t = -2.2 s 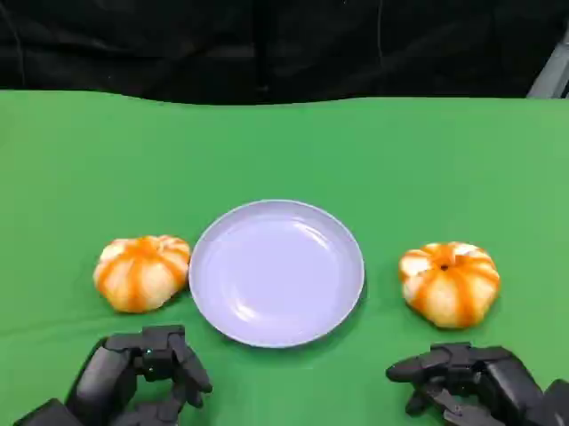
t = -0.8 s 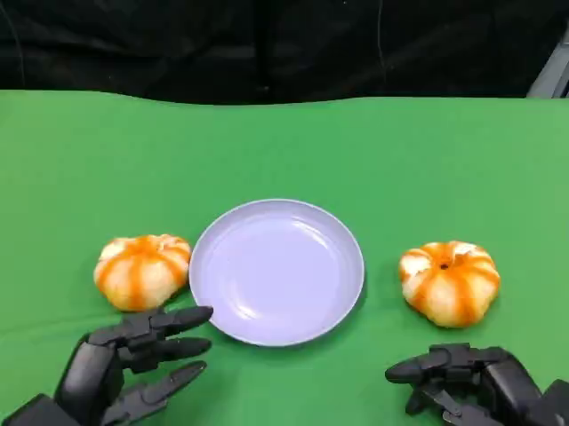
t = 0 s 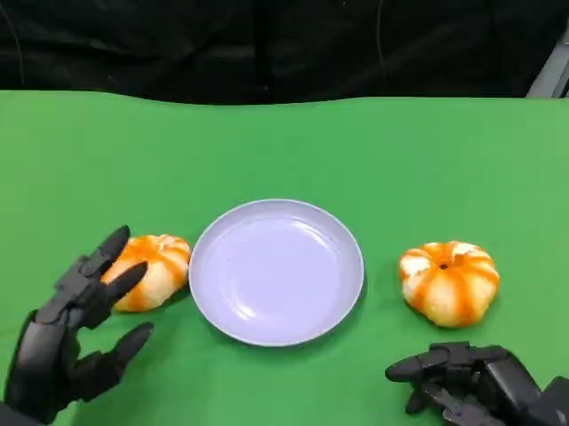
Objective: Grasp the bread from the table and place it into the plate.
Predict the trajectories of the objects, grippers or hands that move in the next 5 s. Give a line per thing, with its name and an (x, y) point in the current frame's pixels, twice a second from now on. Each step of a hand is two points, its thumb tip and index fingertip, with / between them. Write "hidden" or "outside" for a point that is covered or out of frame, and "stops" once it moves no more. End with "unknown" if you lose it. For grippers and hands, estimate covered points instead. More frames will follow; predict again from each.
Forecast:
left robot hand: (152, 326)/(127, 227) (159, 322)/(145, 234) (166, 318)/(163, 242) (169, 314)/(172, 247) (166, 311)/(168, 249) (166, 306)/(164, 244) (165, 304)/(162, 241) (165, 302)/(161, 240) (161, 301)/(164, 240) (157, 299)/(165, 242) (153, 296)/(164, 244)

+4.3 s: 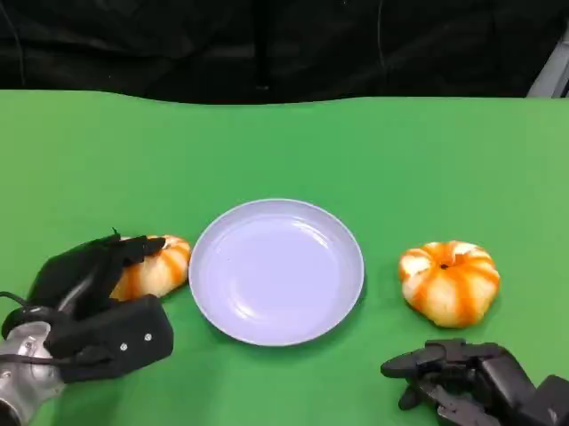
orange-striped bread bun: (144, 272) (143, 271) (142, 270) (140, 268) (134, 261) (127, 255) (148, 240) (169, 226) (212, 237) (248, 249) (272, 262)
left robot hand: (158, 300)/(165, 241) (155, 297)/(164, 243) (151, 294)/(163, 246) (147, 291)/(161, 247) (142, 290)/(151, 241) (136, 289)/(141, 236) (155, 278)/(161, 224) (174, 266)/(181, 211) (212, 275)/(223, 223) (245, 288)/(260, 236) (266, 299)/(286, 250)

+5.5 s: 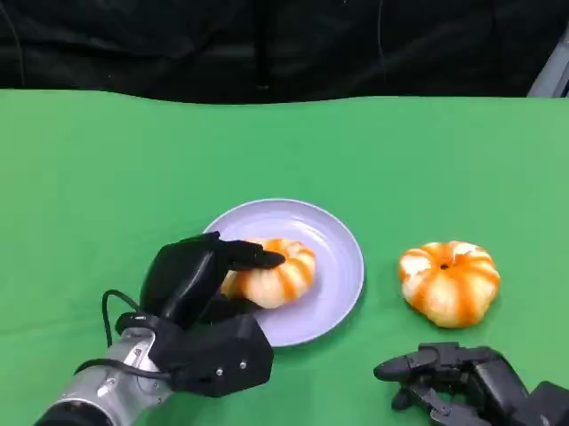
left robot hand: (261, 305)/(284, 259) (261, 300)/(280, 249) (278, 300)/(282, 234) (284, 280)/(287, 217) (268, 260)/(272, 193) (229, 261)/(232, 189) (180, 256)/(187, 182) (151, 254)/(148, 185) (136, 292)/(135, 225) (157, 317)/(153, 254) (186, 342)/(185, 291)

